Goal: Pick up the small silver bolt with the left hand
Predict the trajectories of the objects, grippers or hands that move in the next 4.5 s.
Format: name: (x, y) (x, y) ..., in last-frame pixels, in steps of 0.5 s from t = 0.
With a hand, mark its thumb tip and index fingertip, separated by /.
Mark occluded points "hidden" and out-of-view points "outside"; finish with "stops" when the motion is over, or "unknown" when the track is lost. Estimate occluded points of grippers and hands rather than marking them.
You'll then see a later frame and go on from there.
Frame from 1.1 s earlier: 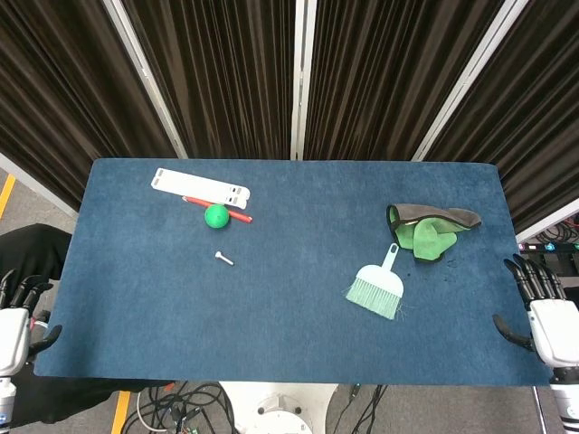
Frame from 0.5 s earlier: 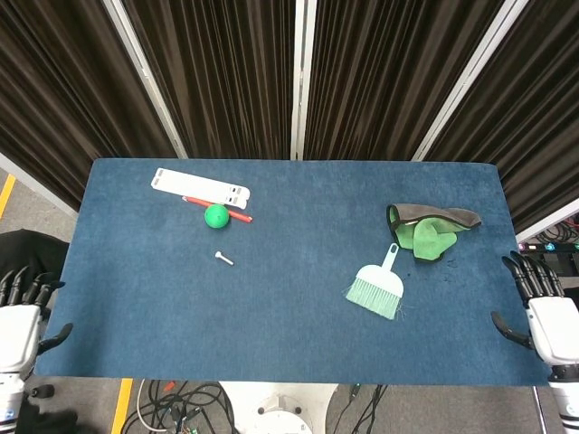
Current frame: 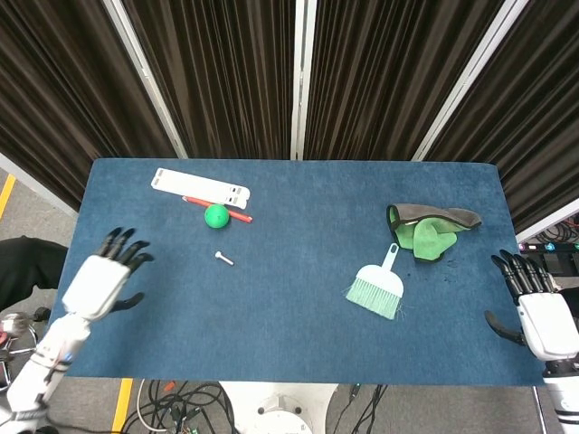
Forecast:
small silver bolt: (223, 258) (223, 258) (223, 258) (223, 258) (223, 258) (223, 258) (221, 261) (216, 265) (209, 266) (201, 265)
left robot hand: (142, 295)/(153, 259) (201, 283)/(218, 257) (216, 269)/(230, 249) (224, 264)/(235, 248) (226, 263)/(235, 249) (225, 263)/(234, 251) (224, 265)/(228, 256) (218, 269)/(221, 261) (210, 270)/(212, 263) (202, 270)/(204, 264)
right robot hand: (487, 312)/(492, 257) (488, 314)/(495, 258) (491, 314)/(499, 259) stops

